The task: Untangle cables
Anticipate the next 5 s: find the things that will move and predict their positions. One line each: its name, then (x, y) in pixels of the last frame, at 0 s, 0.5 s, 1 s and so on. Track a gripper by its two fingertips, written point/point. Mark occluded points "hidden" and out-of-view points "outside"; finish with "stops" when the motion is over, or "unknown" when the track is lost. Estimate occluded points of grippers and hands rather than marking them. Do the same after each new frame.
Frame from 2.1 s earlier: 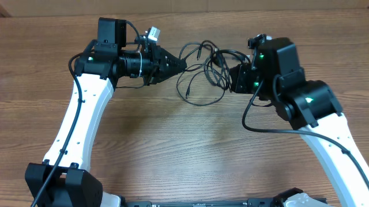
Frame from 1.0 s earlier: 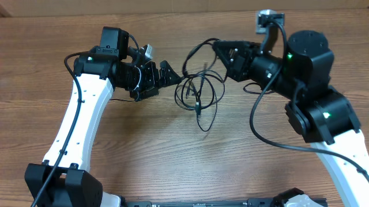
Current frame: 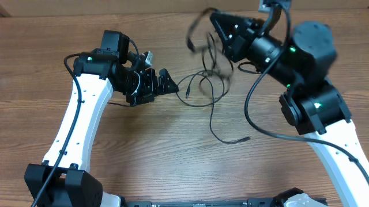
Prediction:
thick black USB cable: (209, 43) (203, 34) (208, 49) (200, 43) (203, 36) (215, 41) (212, 49) (200, 38) (200, 40) (201, 43) (201, 46)
slim black cable with silver plug: (212, 64) (193, 53) (200, 72) (196, 71) (197, 70) (205, 76) (204, 80) (194, 71) (195, 70) (195, 72) (196, 75)
robot's left gripper: (155, 98)/(177, 89) (155, 98)/(177, 90) (155, 99)/(177, 90) (163, 100)/(186, 95) (171, 99)/(192, 100) (154, 96)/(175, 90) (153, 95)/(172, 88) (154, 94)/(172, 87) (173, 90)/(193, 85) (186, 84)/(202, 71) (200, 92)/(212, 77)
robot's right gripper: (214, 18)/(214, 18) (222, 34)/(222, 34) (231, 27)/(231, 27) (215, 10)/(215, 10) outside (243, 16)/(243, 16) (226, 20)/(226, 20) outside outside (230, 4)/(230, 4) (228, 6)/(228, 6)

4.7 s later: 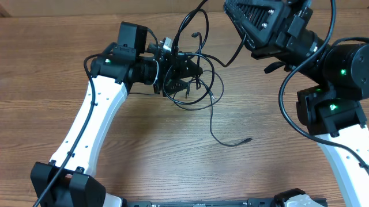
thick black USB cable: (201, 45) (202, 47) (202, 47) (201, 51) (199, 53) (205, 76) (207, 85) (210, 93) (210, 97) (209, 95) (207, 94)
slim black cable with silver plug: (195, 75) (197, 76) (197, 76) (193, 95) (196, 86) (198, 95) (200, 98) (203, 101) (204, 101) (204, 99) (204, 98)
robot's left gripper: (189, 85)/(203, 71) (203, 93)/(214, 79) (209, 85)/(209, 84) (204, 90)/(216, 74) (183, 101)/(202, 88) (164, 103)/(186, 93) (156, 102)/(180, 93) (138, 102)/(166, 93) (149, 97)/(178, 91) (178, 90)/(202, 91) (158, 81)/(182, 74)
robot's right gripper: (228, 6)/(228, 6) (228, 6)/(228, 6) (227, 8)/(227, 8) (226, 10)/(226, 10) (222, 12)/(222, 12) (218, 45)/(218, 45) (212, 75)/(212, 75) (225, 70)/(225, 70) (214, 57)/(214, 57) (212, 62)/(212, 62) (207, 68)/(207, 68)

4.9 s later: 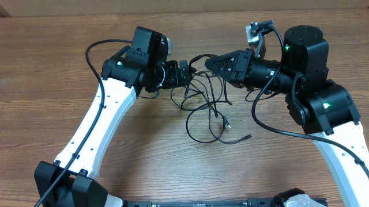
thick black USB cable: (208, 93) (207, 96) (207, 98) (206, 101) (202, 97) (204, 99) stops
robot's left gripper: (167, 81)/(191, 76) (152, 79)/(176, 71) (184, 77)/(198, 84) (185, 75)/(201, 85) (162, 73)/(186, 72) (123, 85)/(149, 73) (128, 93)/(156, 87) (140, 108)/(168, 109) (151, 112)/(178, 117) (153, 113)/(182, 118) (164, 110)/(189, 121)

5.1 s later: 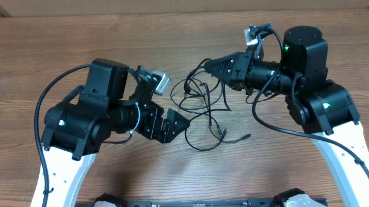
thick black USB cable: (205, 101) (204, 100) (203, 98) (203, 100) (204, 102) (204, 100) (198, 93) (192, 95) (187, 93) (176, 81) (176, 81)
slim black cable with silver plug: (204, 102) (202, 101) (200, 100) (201, 101) (200, 103) (201, 102) (199, 97) (197, 100) (189, 96) (165, 95) (140, 103)
robot's left gripper: (164, 112)/(189, 123) (165, 111)/(188, 127) (163, 111)/(187, 127) (163, 109)/(187, 125) (163, 112)/(186, 127) (166, 109)/(187, 124) (169, 96)/(191, 112) (164, 71)/(189, 78) (135, 66)/(163, 62) (110, 65)/(139, 53) (61, 82)/(89, 62)
robot's right gripper: (207, 69)/(207, 69) (206, 69)/(206, 70) (206, 64)/(206, 64) (205, 67)/(205, 67) (205, 69)/(205, 70) (205, 69)/(205, 69) (202, 60)/(202, 60) (199, 66)/(199, 66) (199, 71)/(199, 71) (199, 74)/(199, 74) (211, 61)/(211, 61)

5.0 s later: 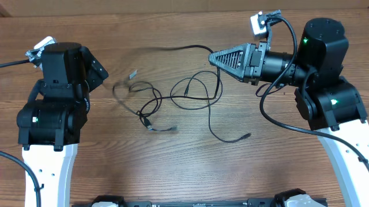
thick black USB cable: (176, 81) (202, 93) (197, 92) (203, 101) (212, 112) (210, 113) (209, 113) (212, 115) (217, 117) stops
slim black cable with silver plug: (140, 103) (156, 115) (157, 115) (160, 116) (163, 118) stops
robot's left gripper: (61, 82)/(89, 62) (90, 76)/(120, 65) (115, 81)/(145, 78) (117, 86)/(147, 83) (118, 88)/(147, 85) (128, 90)/(153, 89) (125, 101)/(152, 104) (109, 129)/(143, 133) (106, 128)/(140, 131) stops
robot's right gripper: (211, 61)/(211, 61) (220, 56)/(220, 56) (207, 52)/(207, 52) (220, 61)/(220, 61) (241, 84)/(241, 84) (237, 87)/(237, 87) (237, 87)/(237, 87) (238, 84)/(238, 84) (232, 84)/(256, 94) (227, 104)/(250, 113) (256, 100)/(281, 110)

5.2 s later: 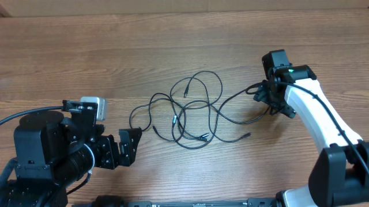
thick black USB cable: (217, 117) (217, 117) (217, 117) (217, 117) (217, 118) (219, 118) (223, 106) (228, 82) (225, 63) (220, 56) (224, 52)
slim black cable with silver plug: (164, 118) (164, 118) (164, 118) (164, 118) (164, 118) (164, 119) (167, 118) (172, 116) (181, 116) (186, 116) (188, 116)
robot's right gripper: (264, 100)/(287, 111) (263, 104)/(277, 111) (266, 109)/(279, 115) (267, 112)/(281, 118) (272, 115)/(276, 117) (276, 120)/(276, 120) (285, 91)/(285, 91) (276, 45)/(276, 45) (252, 27)/(252, 27) (243, 19)/(243, 19) (246, 10)/(246, 10)

